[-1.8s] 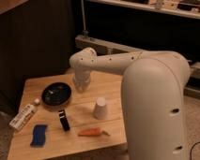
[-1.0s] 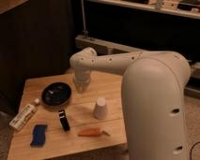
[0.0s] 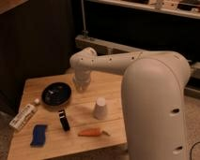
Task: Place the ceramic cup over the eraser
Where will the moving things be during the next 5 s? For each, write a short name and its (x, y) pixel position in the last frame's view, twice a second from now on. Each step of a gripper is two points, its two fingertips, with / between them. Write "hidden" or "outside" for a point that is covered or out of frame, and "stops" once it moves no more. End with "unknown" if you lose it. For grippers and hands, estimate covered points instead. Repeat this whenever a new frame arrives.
robot's right gripper: (79, 91)/(81, 91) (79, 91)/(82, 91) (85, 85)/(87, 85) (90, 88)/(92, 88) (91, 93)/(103, 96) (88, 90)/(110, 96) (88, 93)/(110, 98) (90, 97)/(112, 103) (92, 99)/(112, 105) (91, 97)/(111, 103) (90, 98)/(110, 104)

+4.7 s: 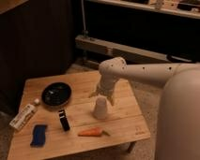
white ceramic cup: (101, 109) (101, 109) (101, 109) (100, 109) (100, 109) (96, 105) (84, 96) (65, 97) (67, 99) (68, 103) (64, 107)
robot's right gripper: (91, 97)/(111, 103) (89, 98)/(109, 104) (90, 99)/(109, 105) (92, 101)/(106, 105) (97, 103)/(102, 104) (95, 100)/(100, 102) (84, 91)/(90, 92) (65, 91)/(71, 90) (67, 93)/(73, 92) (67, 98)/(73, 96) (63, 102)/(69, 100)

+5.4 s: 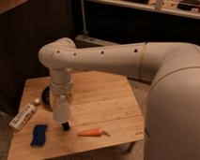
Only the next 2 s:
white ceramic cup: (62, 110) (63, 110) (64, 109) (63, 118) (59, 124)
robot's right gripper: (60, 104)/(67, 102) (60, 105)/(67, 102) (54, 106)/(74, 99) (50, 108)/(74, 100) (48, 110)/(72, 102)

